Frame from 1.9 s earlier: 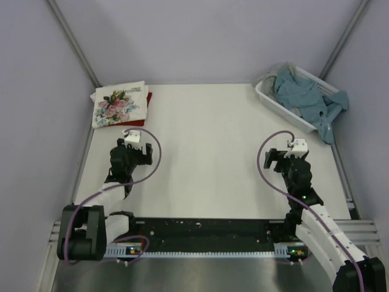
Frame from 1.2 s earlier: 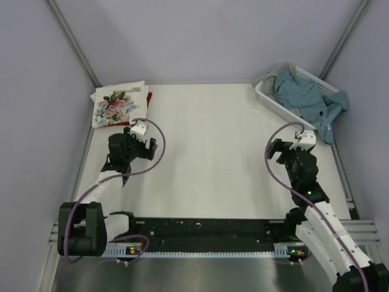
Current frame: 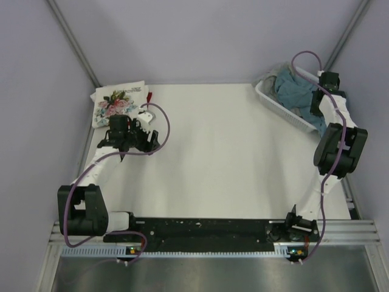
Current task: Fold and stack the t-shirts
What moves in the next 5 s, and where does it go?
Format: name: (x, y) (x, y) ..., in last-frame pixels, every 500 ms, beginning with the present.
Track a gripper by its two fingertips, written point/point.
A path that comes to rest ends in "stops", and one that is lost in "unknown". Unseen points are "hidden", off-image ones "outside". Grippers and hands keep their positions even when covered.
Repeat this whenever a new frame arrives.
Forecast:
blue t-shirt: (309, 100) (305, 97) (298, 91) (267, 135) (232, 134) (225, 129) (221, 130) (212, 138) (214, 146) (215, 149) (215, 149)
robot's left gripper: (148, 138)/(159, 145) (148, 138)/(159, 145) (146, 137)/(158, 145) (142, 136)/(154, 143) (142, 127)/(152, 133) (195, 153)/(199, 165) (210, 158)/(210, 161) (148, 138)/(152, 145) (157, 150)/(161, 161) (145, 156)/(152, 167) (147, 165)/(147, 165)
robot's right gripper: (318, 115)/(319, 115) (323, 93)/(323, 93) (329, 37)/(329, 37) (304, 59)/(304, 58) (229, 50)/(229, 49) (256, 94)/(256, 94) (258, 107)/(258, 107) (266, 121)/(266, 121) (268, 119)/(270, 120) (252, 130)/(271, 132) (232, 153)/(246, 150)

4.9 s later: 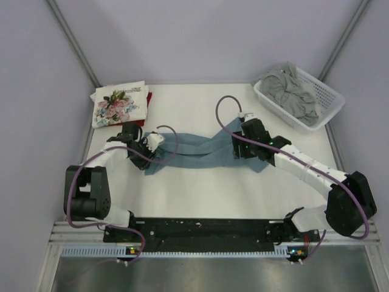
blue t-shirt: (215, 149) (214, 149) (212, 149) (205, 147) (209, 141) (217, 148) (205, 136) (205, 74) (210, 90) (208, 149) (207, 151)
robot's left gripper: (144, 162)/(149, 167) (148, 160)/(148, 160) (148, 160)/(148, 160) (145, 159)/(145, 159) (99, 102)/(99, 102) (84, 100)/(84, 100) (96, 88)/(96, 88) (77, 34)/(77, 34) (106, 93)/(106, 93) (123, 186)/(123, 186) (108, 195)/(113, 199)
robot's right gripper: (235, 152)/(248, 150) (227, 150)/(239, 147) (236, 151)/(240, 150) (251, 148)/(251, 148) (306, 103)/(307, 103) (342, 113)/(343, 113) (288, 65)/(289, 65) outside (285, 85)/(286, 85) (261, 175)/(262, 175) (265, 181)/(266, 181)

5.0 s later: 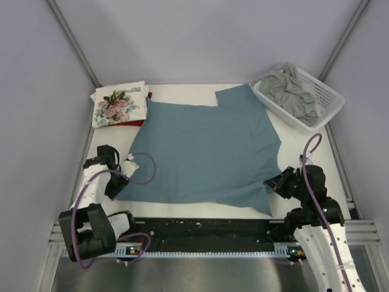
blue t-shirt: (207, 151) (207, 149) (207, 147) (207, 147) (207, 147) (207, 147) (209, 141) (210, 138) (210, 138) (209, 142) (210, 145)
robot's left gripper: (108, 195)/(113, 199) (129, 188)/(131, 199) (130, 192)/(132, 202) (130, 195)/(130, 195) (133, 183)/(133, 183) (133, 183)/(133, 183) (133, 170)/(133, 170) (134, 152)/(134, 152) (132, 148)/(132, 148) (124, 185)/(124, 185) (127, 184)/(127, 184)
robot's right gripper: (265, 181)/(266, 181) (266, 169)/(267, 169) (260, 149)/(272, 154) (258, 170)/(272, 177) (261, 191)/(268, 202) (267, 200)/(267, 200) (275, 170)/(276, 170) (273, 144)/(274, 144) (269, 138)/(269, 138) (273, 172)/(274, 173) (287, 184)/(287, 184)

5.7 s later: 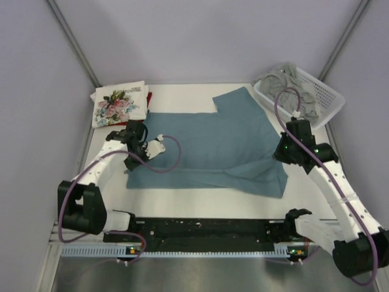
robot's left gripper: (133, 168)/(133, 168) (137, 158)/(137, 158) (138, 156)/(138, 156) (125, 133)/(130, 138) (135, 174)/(138, 180) (132, 170)/(135, 176) (132, 170)/(136, 176) (133, 173)/(138, 179) stops
robot's right gripper: (275, 156)/(275, 156) (271, 139)/(271, 139) (270, 135)/(271, 135) (270, 135)/(270, 135) (262, 127)/(262, 127) (259, 127)/(260, 126) (252, 125)/(262, 124) (235, 151)/(241, 147) (243, 152)/(245, 150) (246, 147)/(246, 147) (231, 131)/(231, 131)

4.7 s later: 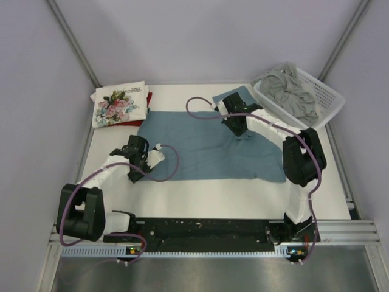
blue t-shirt: (211, 142) (211, 142) (211, 142) (212, 142) (212, 142) (213, 144) (212, 151) (212, 158) (213, 162) stops
robot's left gripper: (132, 173)/(136, 179) (131, 174)/(136, 180) (132, 172)/(136, 180) (135, 173)/(139, 182) (137, 175)/(137, 175) (137, 176)/(137, 176) (139, 195)/(139, 195) (135, 200)/(135, 200) (133, 198)/(133, 208) (127, 136)/(134, 144) (128, 131)/(135, 131)
robot's right gripper: (239, 133)/(239, 132) (227, 134)/(228, 132) (215, 122)/(224, 117) (270, 163)/(282, 171) (276, 175)/(284, 183) (289, 180)/(289, 181) (291, 185)/(291, 185) (295, 190)/(295, 190) (296, 192)/(300, 205) (308, 141)/(318, 156) (258, 103)/(272, 103)

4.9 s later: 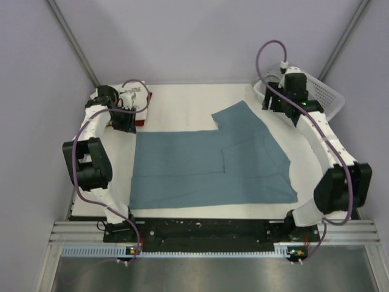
blue t-shirt: (213, 163) (213, 163) (213, 163) (213, 163) (212, 166) (212, 173) (212, 179) stops
robot's left gripper: (130, 131)/(136, 132) (131, 136)/(139, 135) (135, 135)/(142, 134) (143, 133)/(143, 133) (139, 129)/(139, 129) (134, 136)/(134, 136) (132, 158)/(132, 158) (129, 165)/(132, 167) (134, 160)/(137, 163) (141, 167)/(145, 174) (140, 166)/(144, 172)
robot's right gripper: (264, 103)/(280, 104) (249, 119)/(260, 117) (244, 113)/(255, 110) (246, 114)/(246, 114) (251, 120)/(252, 120) (266, 148)/(266, 148) (271, 167)/(271, 167) (270, 174)/(272, 174) (262, 157)/(269, 156) (244, 154)/(251, 153) (245, 155)/(245, 155)

